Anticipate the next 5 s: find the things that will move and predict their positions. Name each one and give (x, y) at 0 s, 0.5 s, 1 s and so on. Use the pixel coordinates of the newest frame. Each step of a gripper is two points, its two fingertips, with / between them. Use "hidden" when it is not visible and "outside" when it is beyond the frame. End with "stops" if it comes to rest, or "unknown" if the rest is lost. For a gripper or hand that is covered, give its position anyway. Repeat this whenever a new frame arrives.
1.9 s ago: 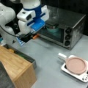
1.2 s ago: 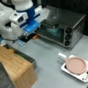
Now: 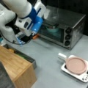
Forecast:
glass oven door: (49, 32) (49, 32) (49, 32) (49, 32) (49, 32) (49, 32) (49, 32) (48, 33) (47, 34) (46, 35) (45, 37)
gripper: (36, 31)/(43, 21) (42, 27)/(47, 18) (48, 20)/(53, 12) (52, 16)/(58, 8) (52, 17)/(57, 9) (51, 19)/(57, 11) (50, 21)/(55, 13) (48, 23)/(53, 15) (43, 27)/(48, 18) (40, 32)/(45, 23) (41, 35)/(46, 26)

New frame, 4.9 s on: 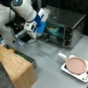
glass oven door: (45, 37) (45, 37) (44, 41) (42, 45) (42, 46) stops
gripper: (41, 35)/(46, 26) (41, 36)/(45, 27) (37, 39)/(41, 30) (34, 41)/(39, 32) (34, 41)/(39, 31) (36, 40)/(40, 30) (39, 39)/(43, 30) (40, 39)/(44, 30) (40, 39)/(43, 30) (40, 40)/(41, 31) (41, 40)/(41, 31)

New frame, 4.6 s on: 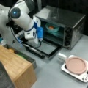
metal oven tray: (53, 31) (53, 31) (53, 31) (53, 31) (53, 31) (53, 31) (53, 31) (53, 31) (53, 31) (53, 31) (52, 32)
orange toy food: (51, 28) (51, 28) (51, 28) (51, 28) (51, 28) (51, 28) (51, 28) (52, 27) (53, 27) (53, 27) (51, 29)
gripper: (40, 40)/(41, 31) (41, 40)/(41, 31) (42, 39)/(41, 30) (43, 38)/(41, 30) (45, 37)/(41, 29) (46, 37)/(42, 29) (49, 37)/(45, 30) (51, 36)/(47, 29) (51, 36)/(48, 29) (49, 33)/(49, 32) (47, 35)/(47, 33)

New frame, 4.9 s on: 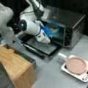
metal oven tray: (52, 32) (51, 34) (51, 34) (51, 34) (51, 34) (51, 34) (50, 34) (50, 35) (49, 36) stops
teal bowl: (52, 28) (50, 30) (50, 30) (50, 30) (50, 30) (50, 30) (50, 30) (49, 31) stops
orange toy food: (51, 28) (49, 31) (48, 31) (48, 31) (48, 31) (48, 31) (48, 31) (47, 32) (47, 32) stops
gripper: (48, 35)/(47, 33) (45, 37)/(45, 35) (45, 37)/(44, 35) (45, 37)/(44, 35) (45, 37)/(44, 35) (45, 37)/(44, 35) (45, 37)/(44, 35) (43, 38)/(43, 36) (42, 39)/(41, 36) (43, 41)/(39, 34) (43, 41)/(38, 34)

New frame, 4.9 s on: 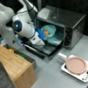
gripper: (43, 41)/(39, 34) (42, 39)/(38, 31) (42, 39)/(39, 30) (44, 37)/(43, 28) (45, 37)/(45, 28) (45, 38)/(45, 29) (45, 39)/(46, 30) (45, 40)/(46, 30) (45, 40)/(46, 30) (45, 40)/(46, 31) (45, 38)/(46, 32)

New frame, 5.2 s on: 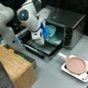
teal bowl: (49, 31) (46, 30) (46, 30) (46, 30) (46, 32) (48, 36) (50, 39) (51, 41) (54, 47) (56, 55) (60, 64)
orange toy food: hidden hidden hidden hidden hidden hidden hidden hidden (52, 49) (53, 55) (59, 64)
gripper: (45, 38)/(46, 33) (46, 36)/(46, 35) (46, 35)/(46, 35) (45, 35)/(45, 35) (45, 36)/(45, 36) (45, 40)/(45, 39) (46, 43)/(46, 42) (47, 44)/(47, 44) (49, 49)/(50, 49) (49, 58)/(50, 58) (53, 70)/(53, 69)

